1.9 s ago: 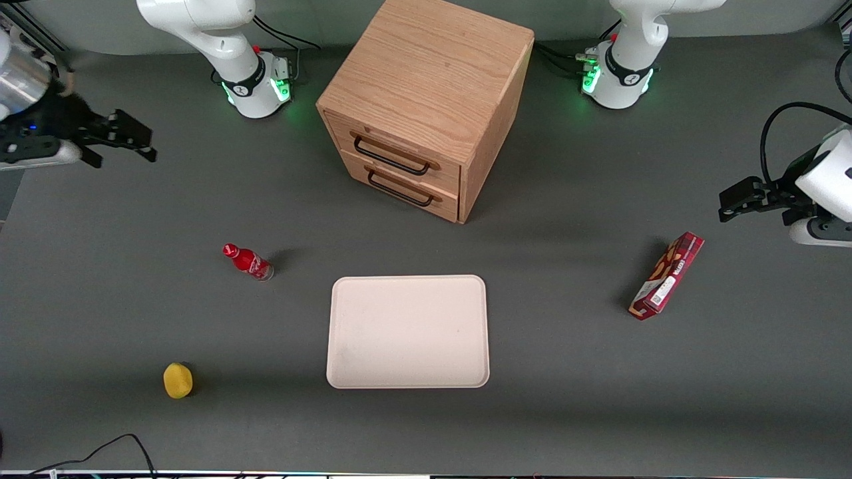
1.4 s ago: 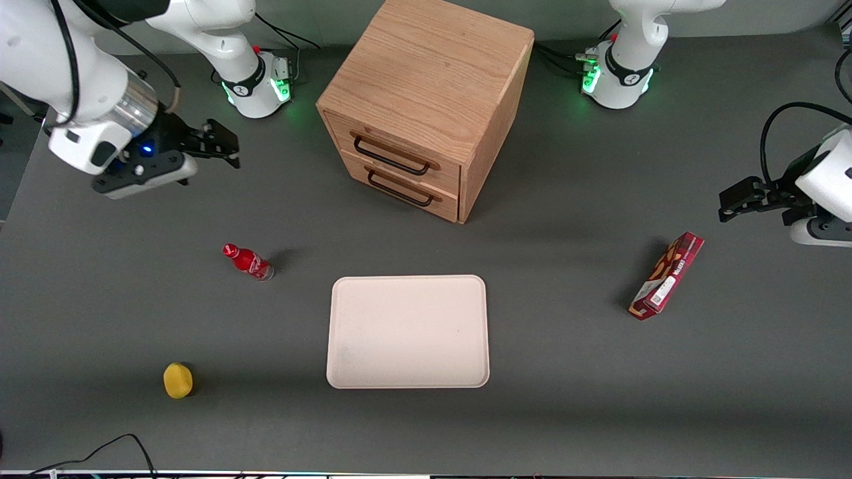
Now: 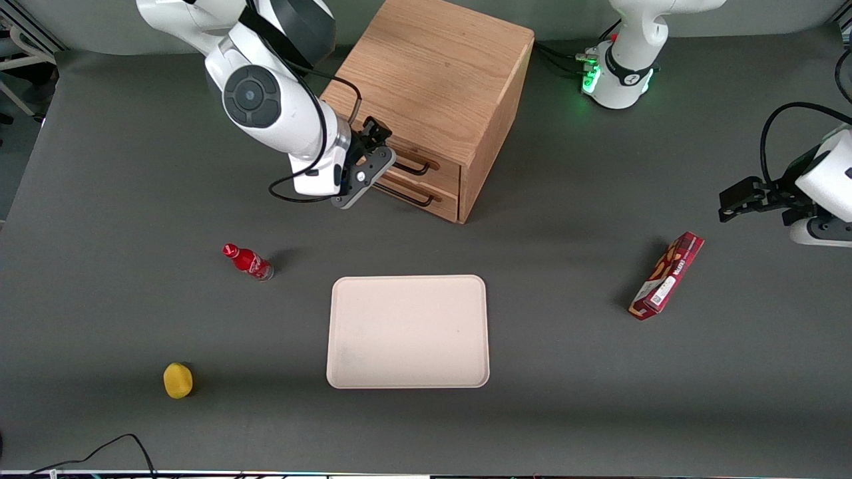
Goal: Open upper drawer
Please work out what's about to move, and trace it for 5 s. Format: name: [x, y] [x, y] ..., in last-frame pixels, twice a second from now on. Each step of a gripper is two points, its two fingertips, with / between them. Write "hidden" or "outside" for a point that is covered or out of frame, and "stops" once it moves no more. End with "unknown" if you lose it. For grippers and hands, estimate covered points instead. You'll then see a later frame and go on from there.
wooden upper drawer with black handle: [415, 109] [415, 109] [415, 109] [415, 109] [415, 109] [415, 109] [415, 109] [415, 109] [414, 112] [407, 124] [396, 142]
gripper: [354, 179]/[385, 147] [362, 180]/[387, 145] [369, 184]/[391, 147] [374, 186]/[394, 150] [374, 190]/[394, 154] [375, 197]/[396, 162] [377, 199]/[398, 164] [379, 202]/[399, 167] [375, 209]/[395, 174] [366, 221]/[388, 187] [354, 240]/[377, 205]

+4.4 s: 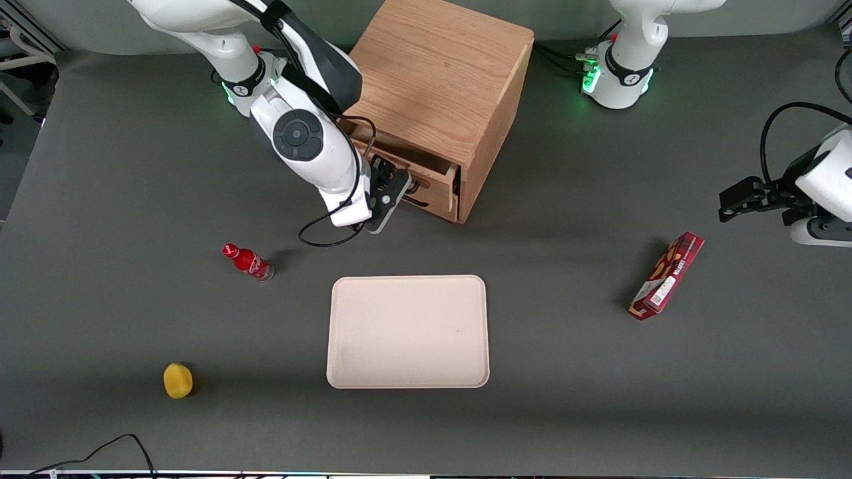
wooden upper drawer with black handle: [409, 121] [397, 140] [389, 155] [381, 170] [374, 183] [368, 194] [363, 201] stops
gripper: [368, 219]/[389, 185] [356, 237]/[378, 202] [346, 256]/[369, 221] [336, 274]/[359, 238] [327, 289]/[350, 253] [321, 301]/[344, 264] [315, 309]/[338, 272] [313, 311]/[336, 275] [312, 309]/[335, 272] [303, 305]/[326, 268] [306, 301]/[329, 263]

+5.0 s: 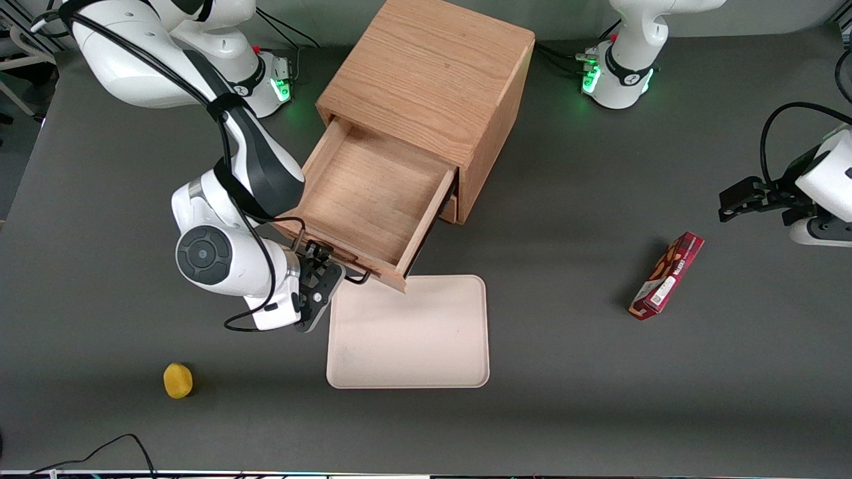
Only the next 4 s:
gripper: [307, 301]/[329, 264] [299, 296]/[322, 258] [286, 276]/[313, 235] [266, 238]/[296, 196] [227, 179]/[264, 141] [170, 135]/[220, 111] [111, 144]/[163, 129] [92, 164]/[144, 150] [86, 165]/[137, 151]

